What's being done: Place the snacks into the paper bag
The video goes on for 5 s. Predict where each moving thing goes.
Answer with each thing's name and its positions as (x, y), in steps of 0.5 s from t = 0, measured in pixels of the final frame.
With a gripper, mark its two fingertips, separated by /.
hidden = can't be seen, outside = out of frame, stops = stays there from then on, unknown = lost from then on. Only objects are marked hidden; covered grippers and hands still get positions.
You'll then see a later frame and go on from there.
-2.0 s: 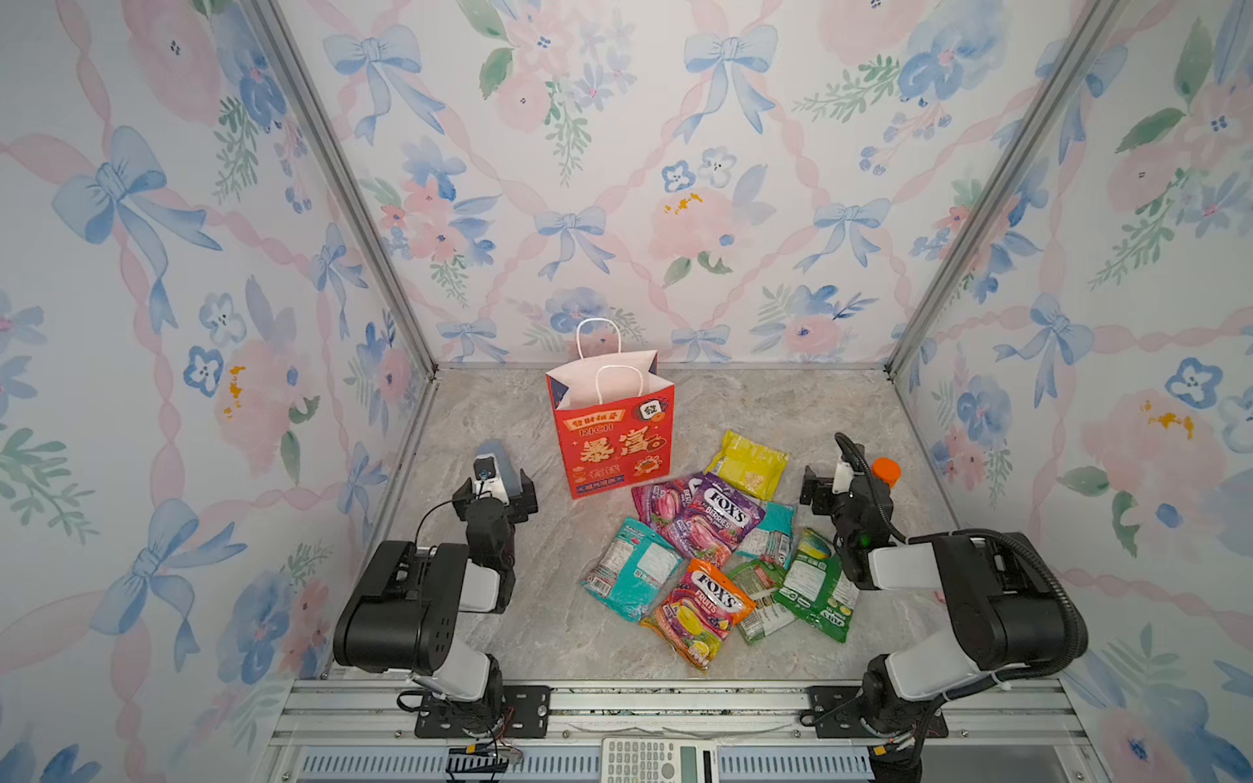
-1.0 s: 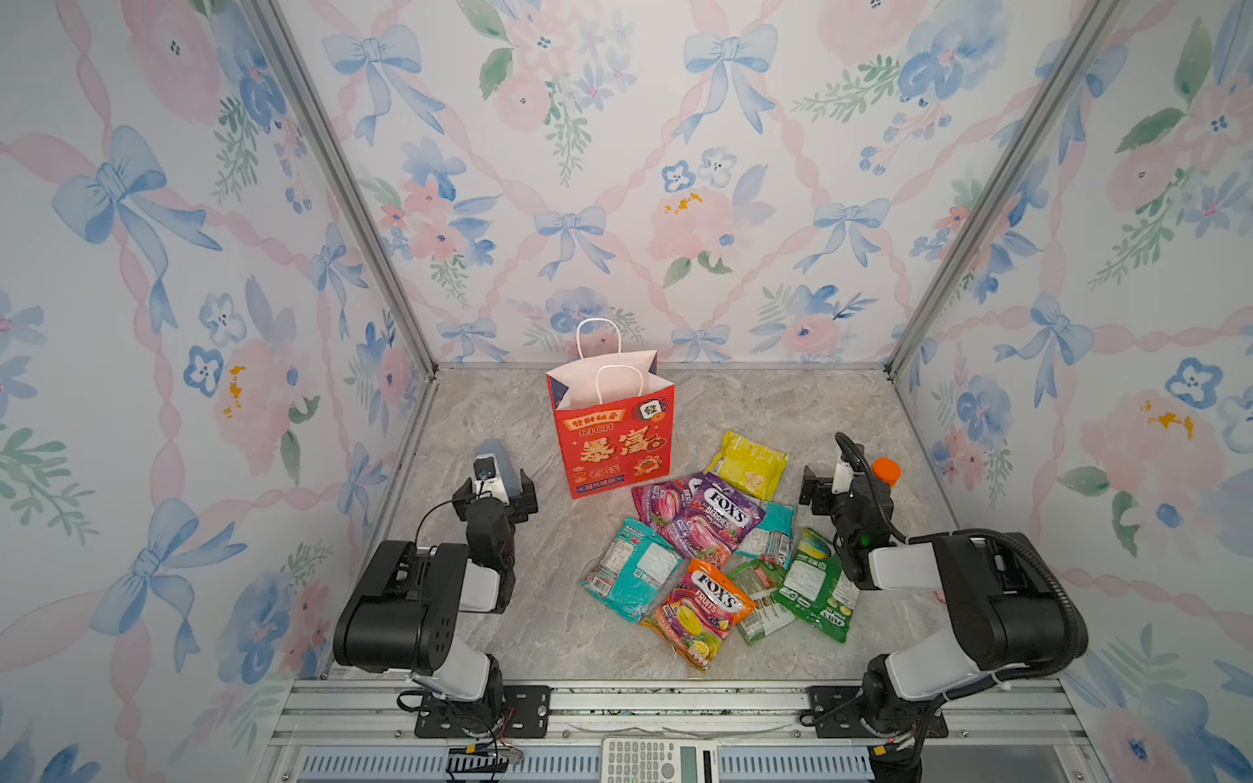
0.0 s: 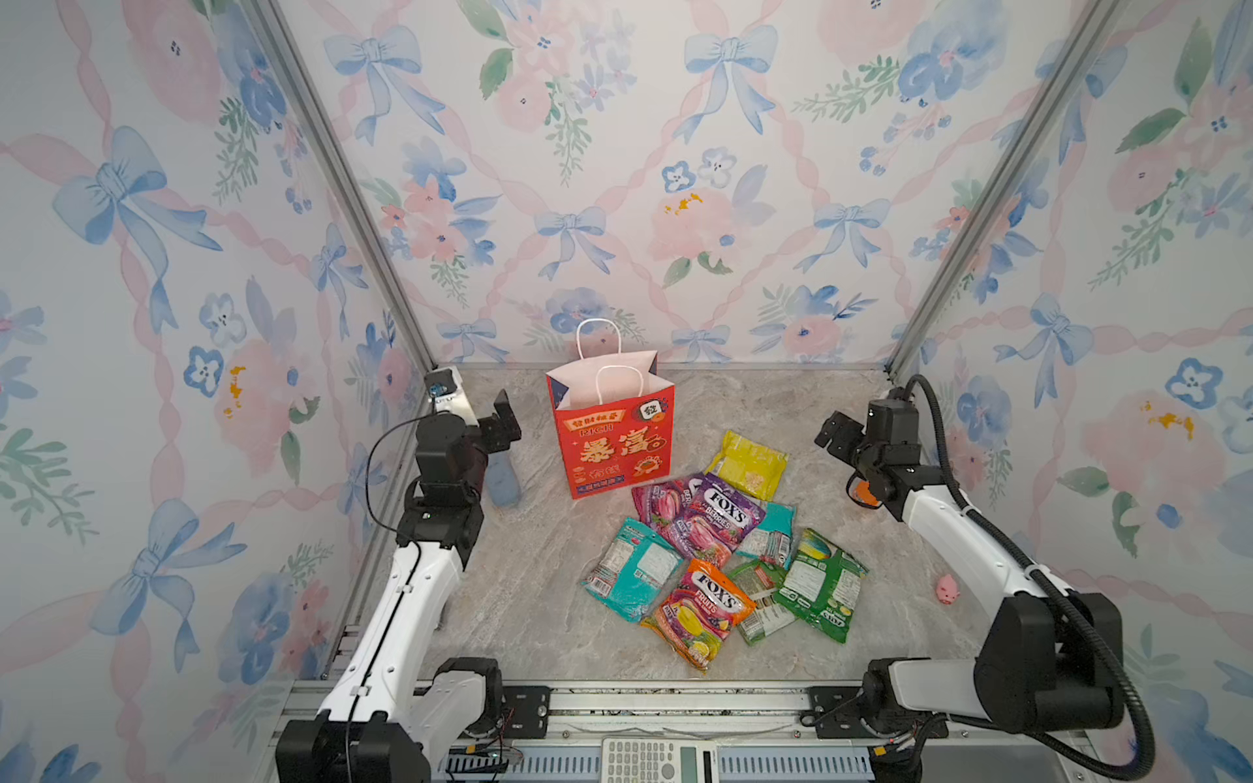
red paper bag: (611, 425) (611, 425) (611, 425) (611, 425) (611, 425) (611, 425) (611, 423) (591, 414) (589, 453) (582, 480) (580, 477)
robot's left gripper: (455, 404)/(505, 394) (507, 347)/(539, 350) (538, 346)/(561, 352) (554, 345)/(569, 352) (566, 351)/(582, 359) (574, 357)/(586, 364) (580, 365)/(583, 366) (568, 376)/(568, 376) (555, 417)/(555, 417) (547, 450)/(550, 451) (536, 446)/(553, 448)
robot's right gripper: (825, 423)/(868, 447) (802, 415)/(850, 432) (788, 415)/(835, 428) (782, 416)/(828, 427) (778, 414)/(824, 426) (777, 417)/(824, 428) (775, 418)/(820, 430) (761, 416)/(806, 428) (741, 418)/(784, 428) (731, 420)/(773, 432) (730, 421)/(769, 433)

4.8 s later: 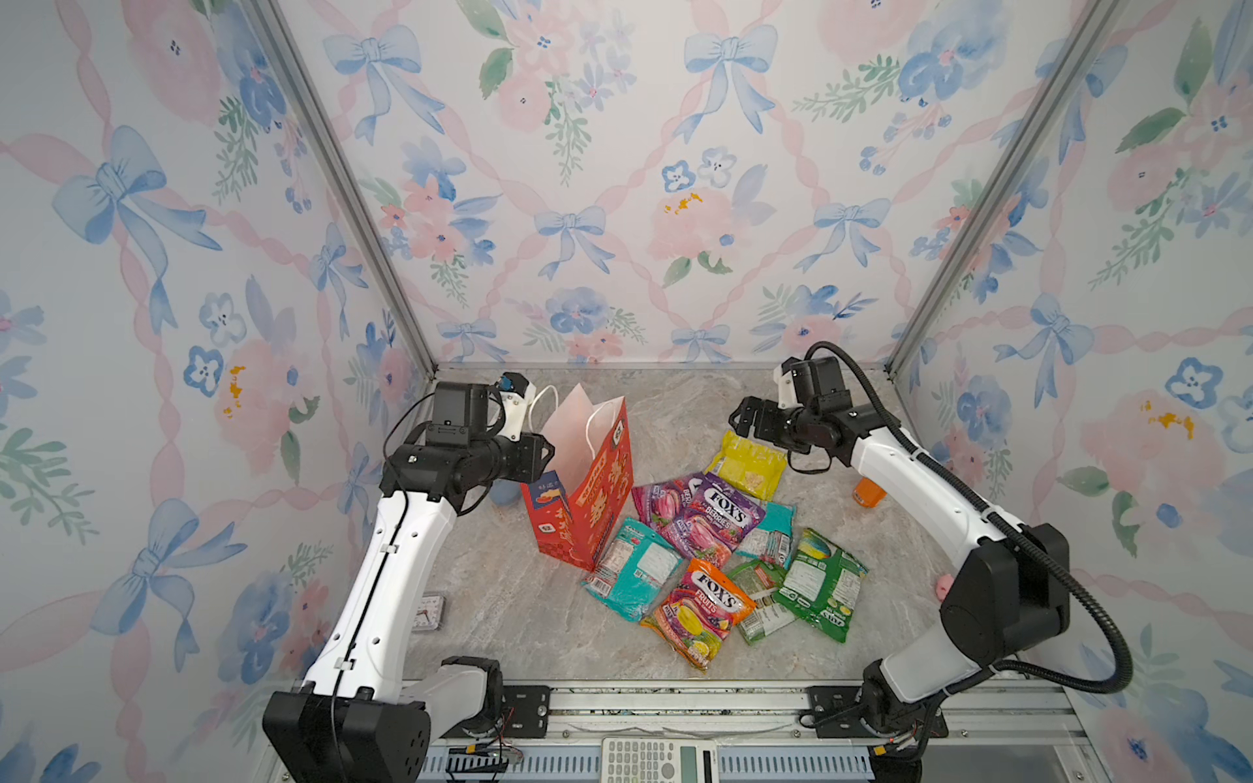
red paper bag: (580, 480) (582, 472) (583, 466) (577, 465) (573, 465) (572, 464) (572, 462) (571, 461) stops
purple Fox's candy packet: (713, 519) (713, 519) (713, 519) (711, 519) (705, 516) (701, 492) (695, 419) (671, 335) (627, 303) (590, 334) (596, 324)
robot's left gripper: (535, 449)/(554, 452) (548, 444)/(548, 444) (552, 434)/(552, 434) (546, 433)/(546, 433) (543, 435)/(543, 435) (542, 435)/(543, 435) (543, 431)/(543, 431) (543, 431)/(543, 431) (540, 430)/(540, 430) stops
robot's right gripper: (730, 420)/(771, 432) (730, 445)/(764, 457) (725, 515)/(752, 531) (721, 527)/(743, 546) (719, 526)/(727, 536) (715, 505)/(716, 505) (710, 430)/(711, 431) (695, 326)/(696, 327) (633, 300)/(634, 300) (600, 336)/(601, 336) (612, 354)/(613, 354)

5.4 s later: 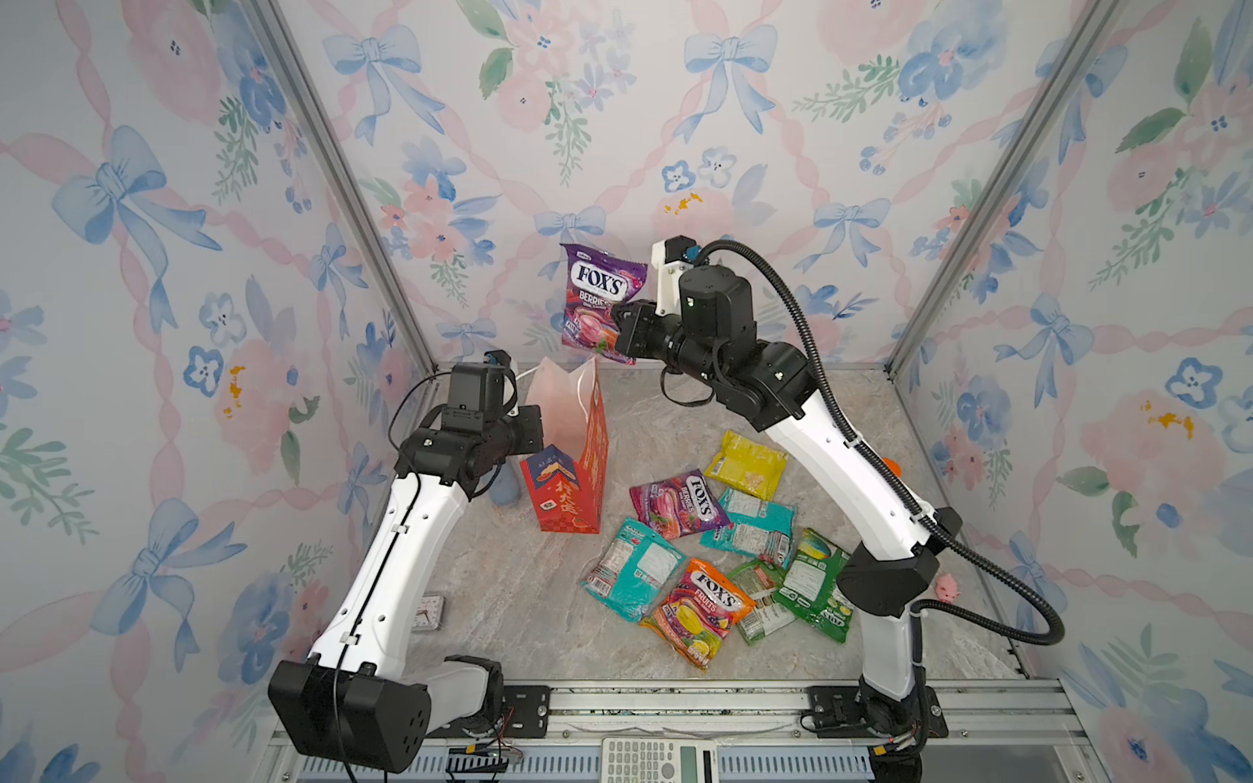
purple Fox's candy packet: (603, 303) (584, 291) (579, 322) (601, 332) (597, 359) (583, 392) (580, 407) (574, 416) (571, 425) (582, 441) (578, 461)
robot's right gripper: (612, 310)/(613, 310) (592, 295)/(594, 295) (576, 347)/(577, 348) (609, 343)/(610, 343) (605, 368)/(606, 369) (589, 397)/(590, 397) (590, 405)/(591, 405) (585, 416)/(586, 416) (584, 423)/(585, 424) (593, 435)/(594, 435) (584, 426)/(604, 430)

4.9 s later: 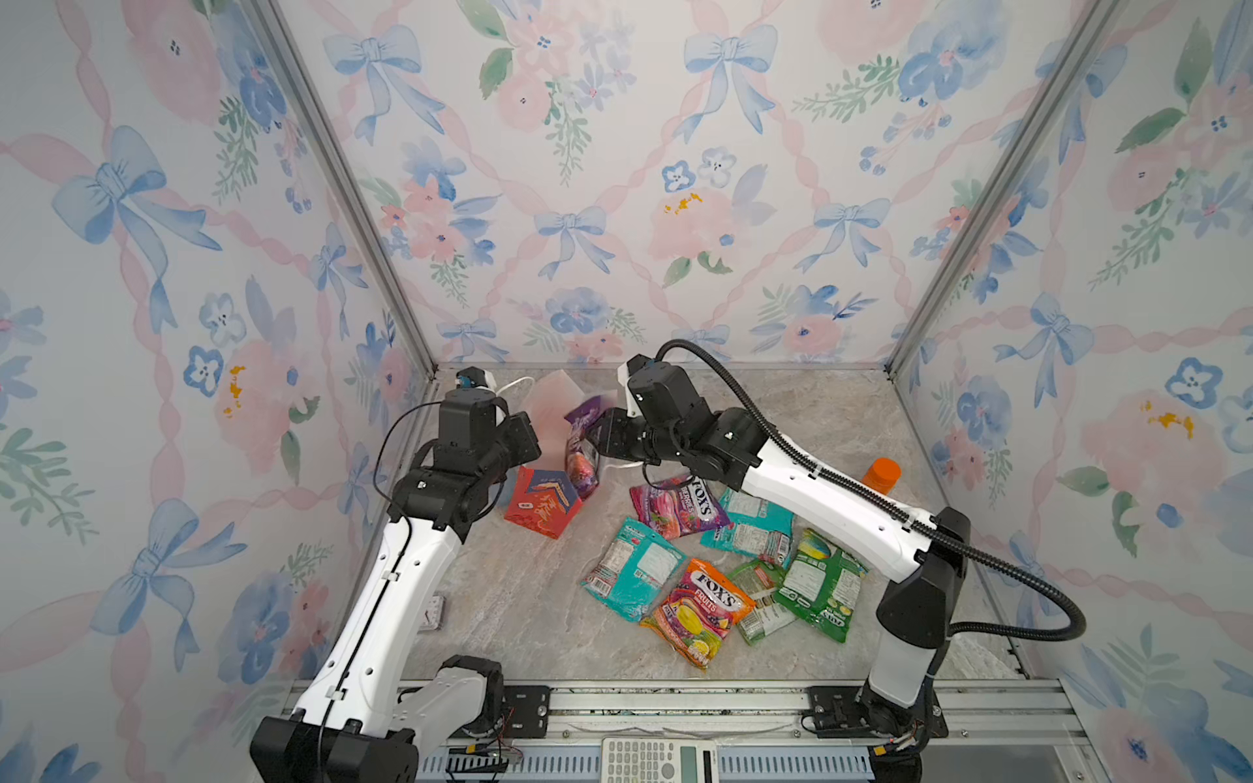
red paper bag: (556, 456) (571, 465) (585, 468) stops
purple Fox's candy packet: (585, 446) (570, 485) (580, 489) (582, 489) (584, 489) (574, 485) stops
robot's left gripper: (525, 427)/(526, 427) (543, 432)/(543, 432) (552, 434)/(553, 434) (554, 435)/(554, 435) (552, 435)/(552, 435) stops
robot's right gripper: (587, 430)/(601, 434) (575, 402)/(608, 410) (555, 378)/(586, 387) (534, 368)/(559, 378) (530, 320)/(553, 331) (657, 364)/(687, 373) (728, 513)/(762, 524) (767, 541)/(796, 557) (807, 540)/(836, 560) (829, 577)/(867, 614) (831, 586)/(841, 598)

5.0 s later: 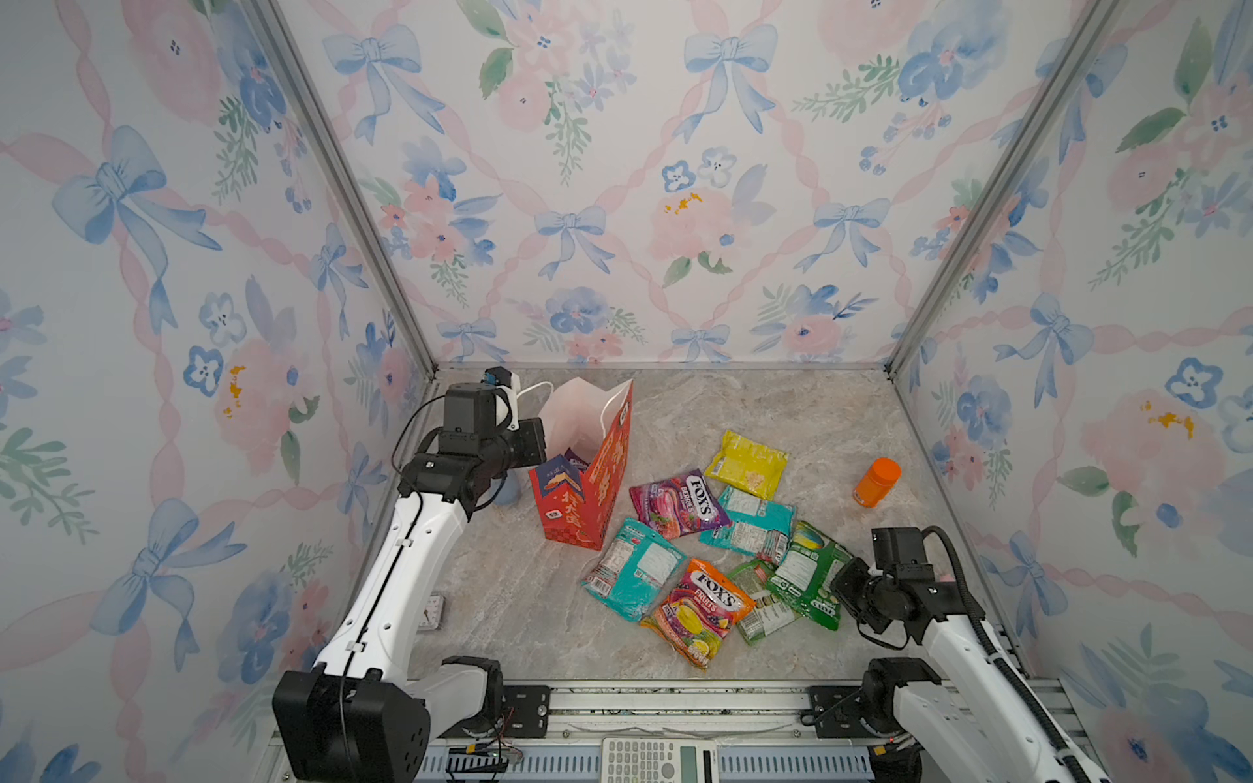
dark green snack packet: (812, 574) (808, 547) (795, 495) (735, 422) (680, 365) (632, 333) (597, 360) (591, 405) (591, 428) (589, 435) (589, 438)
robot's right gripper: (832, 586)/(840, 596) (832, 556)/(833, 556) (811, 483)/(812, 484) (745, 415)/(746, 415) (685, 336)/(686, 336) (634, 313)/(636, 313) (600, 341)/(601, 341) (593, 386)/(594, 386) (594, 405)/(595, 405) (588, 411)/(589, 411) (579, 414)/(580, 413)

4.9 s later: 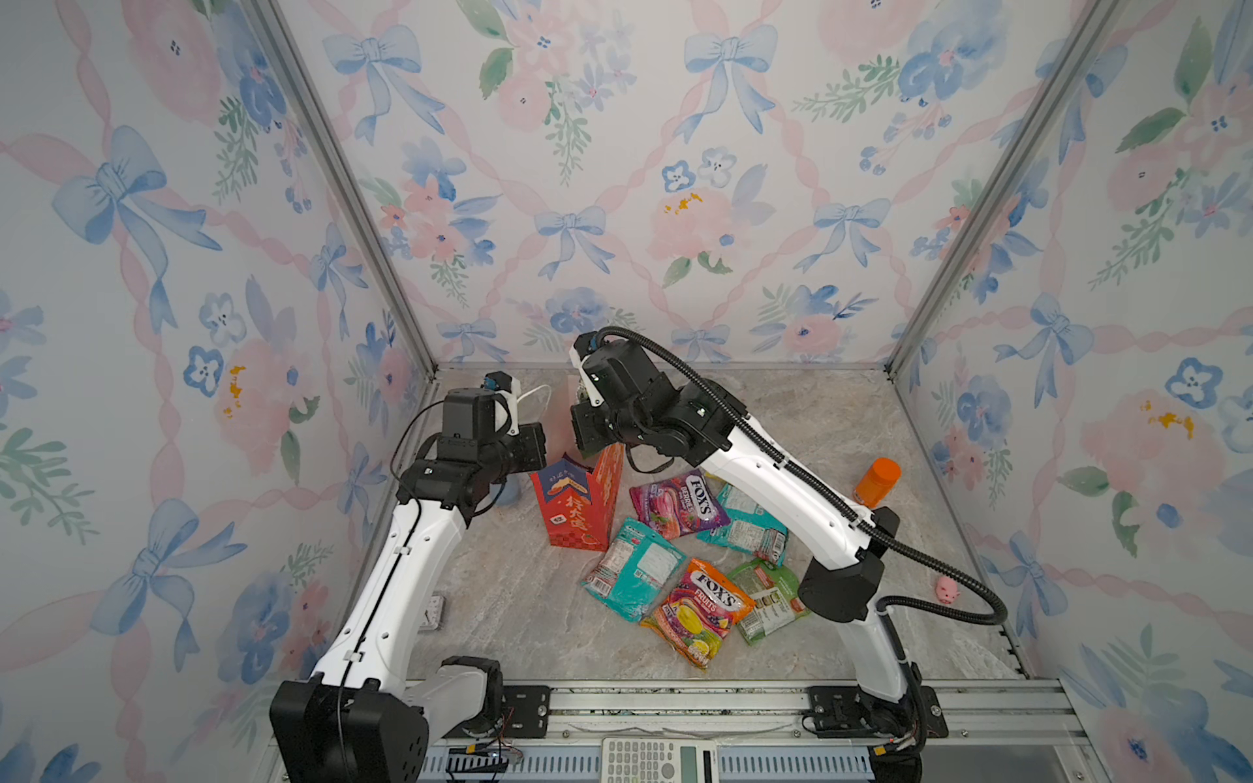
dark green snack packet: (589, 438) (587, 438) (585, 440) (584, 442) (585, 443) (582, 446) (583, 472) stops
robot's right gripper: (579, 413)/(580, 413) (578, 418)/(579, 417) (577, 422)/(578, 422) (574, 429)/(575, 428) (580, 423)/(581, 422) (576, 424)/(577, 424) (560, 418)/(588, 411) (557, 403)/(599, 392) (544, 404)/(583, 394) (567, 384)/(602, 371) (671, 419)/(702, 414)

